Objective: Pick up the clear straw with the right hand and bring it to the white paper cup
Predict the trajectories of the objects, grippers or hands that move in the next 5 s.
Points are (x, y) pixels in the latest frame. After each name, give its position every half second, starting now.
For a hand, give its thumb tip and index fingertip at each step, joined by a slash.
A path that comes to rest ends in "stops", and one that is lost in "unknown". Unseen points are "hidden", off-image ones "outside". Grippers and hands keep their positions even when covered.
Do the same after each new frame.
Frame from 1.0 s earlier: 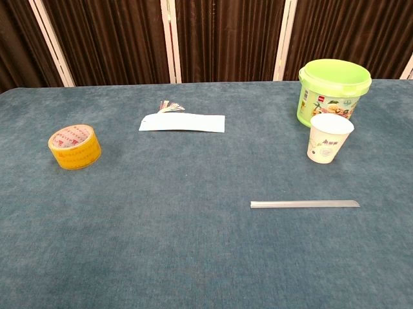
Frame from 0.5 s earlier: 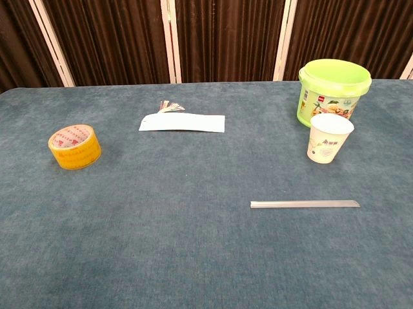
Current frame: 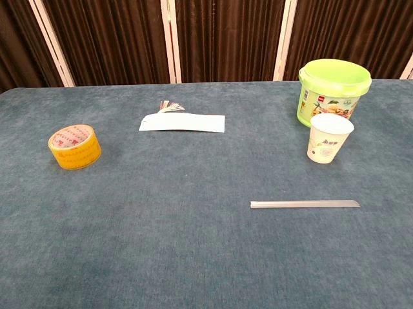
right robot hand: outside outside (389, 203)/(382, 181) (368, 202)/(364, 185) (344, 209)/(342, 195) (321, 206)/(322, 200) (308, 208)/(308, 202) (306, 204)/(305, 202) (302, 202)/(297, 197) (300, 204)/(291, 188) (302, 214)/(293, 195)

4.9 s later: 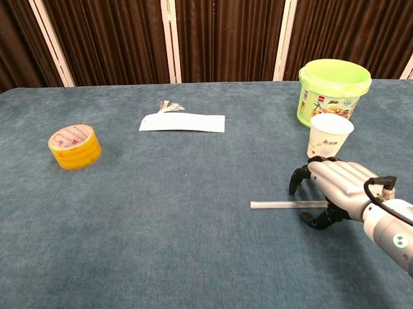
clear plastic straw: (305, 204) (305, 207) (294, 200) (289, 127) (326, 41) (335, 41) (337, 55) (342, 75) (337, 94) (323, 109) (321, 114)
right robot hand: (303, 214)/(292, 193) (300, 211)/(299, 203) (290, 205)/(288, 195) (286, 130)/(287, 121) (324, 43)/(327, 39) (332, 46)/(336, 41) (334, 58)/(338, 53) (339, 72)/(340, 73) (337, 78)/(341, 74) (337, 75)/(341, 70) (345, 59)/(350, 44)

